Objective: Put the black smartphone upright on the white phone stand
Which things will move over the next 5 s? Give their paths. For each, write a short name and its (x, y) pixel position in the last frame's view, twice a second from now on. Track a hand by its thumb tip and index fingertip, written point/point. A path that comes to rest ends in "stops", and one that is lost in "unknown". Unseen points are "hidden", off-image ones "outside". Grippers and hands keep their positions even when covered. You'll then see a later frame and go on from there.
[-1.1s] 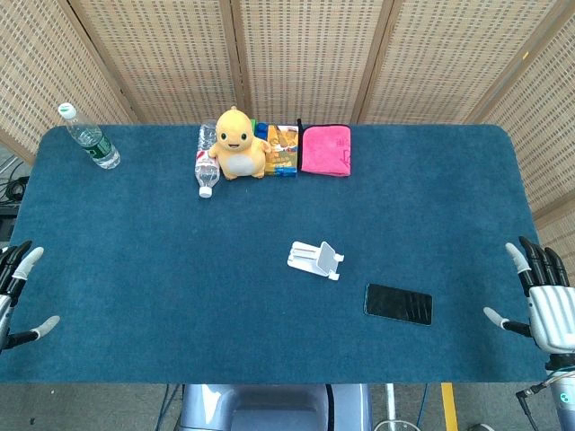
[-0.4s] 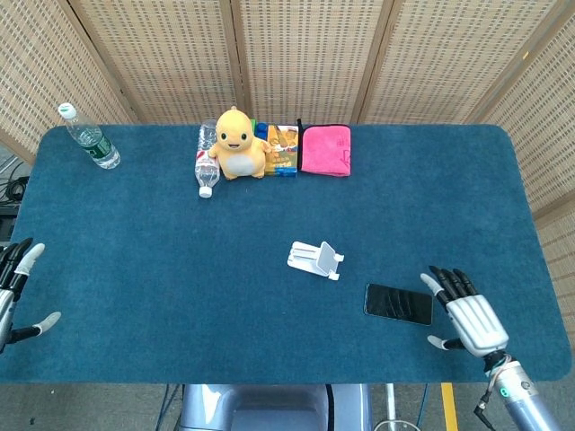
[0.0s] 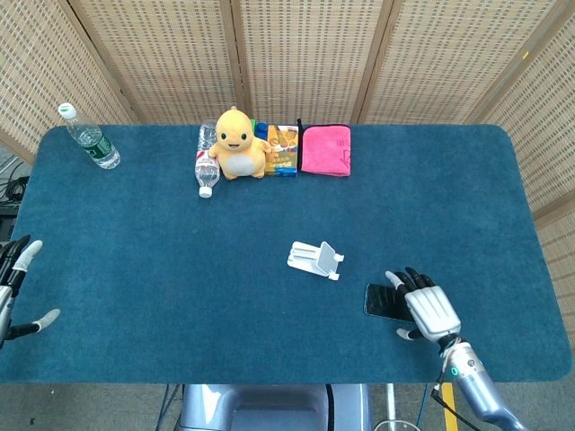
black smartphone: (398, 304) (398, 304) (398, 304) (391, 299) (364, 275) (331, 253) (319, 246) (316, 246) (317, 246) stops
left robot hand: (58, 311)/(41, 242) (57, 311)/(40, 241) (58, 311)/(41, 241) (59, 311)/(42, 241) (59, 307)/(42, 238) (57, 301)/(40, 232) (58, 299)/(40, 230) (59, 297)/(43, 229) stops
right robot hand: (398, 330)/(386, 272) (383, 328)/(375, 274) (381, 324)/(376, 277) (372, 317)/(369, 275) (346, 289)/(348, 248) (314, 265)/(320, 224) (301, 260)/(308, 218) (299, 260)/(305, 219) (302, 259)/(308, 218) (307, 258)/(314, 218) (308, 262)/(320, 205)

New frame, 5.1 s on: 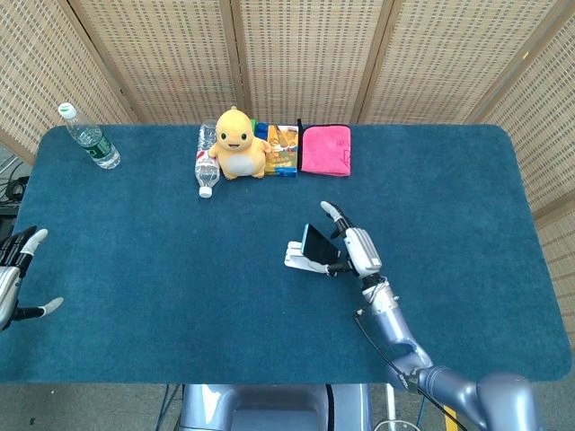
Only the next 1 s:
right robot hand: (308, 263)/(322, 203) (329, 271)/(331, 208) (406, 287)/(411, 223)

